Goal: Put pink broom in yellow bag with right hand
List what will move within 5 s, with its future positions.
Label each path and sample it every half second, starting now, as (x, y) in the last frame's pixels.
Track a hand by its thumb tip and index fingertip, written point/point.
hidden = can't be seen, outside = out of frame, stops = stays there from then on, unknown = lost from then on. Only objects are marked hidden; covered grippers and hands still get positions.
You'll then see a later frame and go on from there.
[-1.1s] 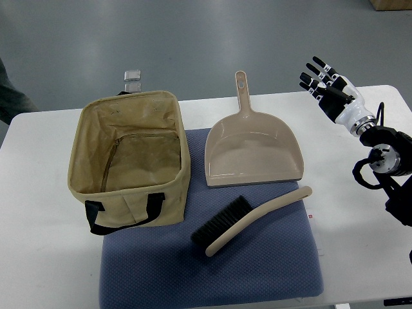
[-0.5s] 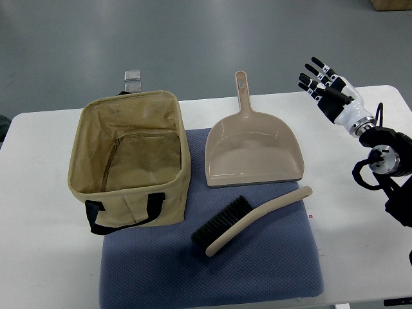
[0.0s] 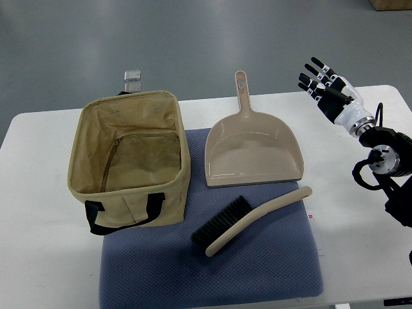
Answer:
pink hand broom with black bristles: (245, 220) (245, 220) (245, 220) (245, 220) (245, 220) (245, 220) (245, 220) (245, 220) (245, 220) (245, 221) (250, 202)
black and white five-fingered robot hand: (312, 91)/(299, 84) (303, 90)/(295, 84) (294, 89)/(290, 83) (285, 88)/(285, 82) (281, 128)/(267, 104) (278, 170)/(248, 128) (281, 190)/(248, 150) (286, 202)/(254, 172) (292, 213)/(260, 194) (290, 211)/(268, 198) (293, 182)/(277, 173)

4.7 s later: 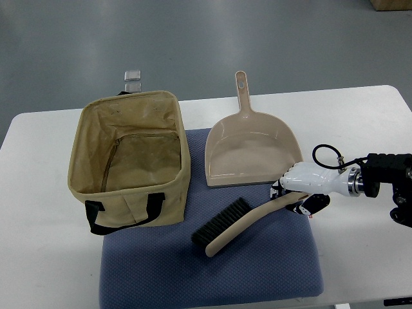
pink hand broom with black bristles: (245, 221) (254, 186) (256, 135) (226, 82) (176, 79) (156, 108) (159, 121) (157, 124) stops
black and white five-fingered robot hand: (289, 207)/(272, 197) (295, 162)/(281, 154) (298, 108)/(285, 101) (274, 43)/(258, 37) (218, 35)/(202, 29) (188, 69)/(150, 43) (218, 74)/(184, 40) (269, 57)/(264, 32) (310, 60)/(313, 46) (324, 90)/(312, 82) (323, 105)/(310, 97)

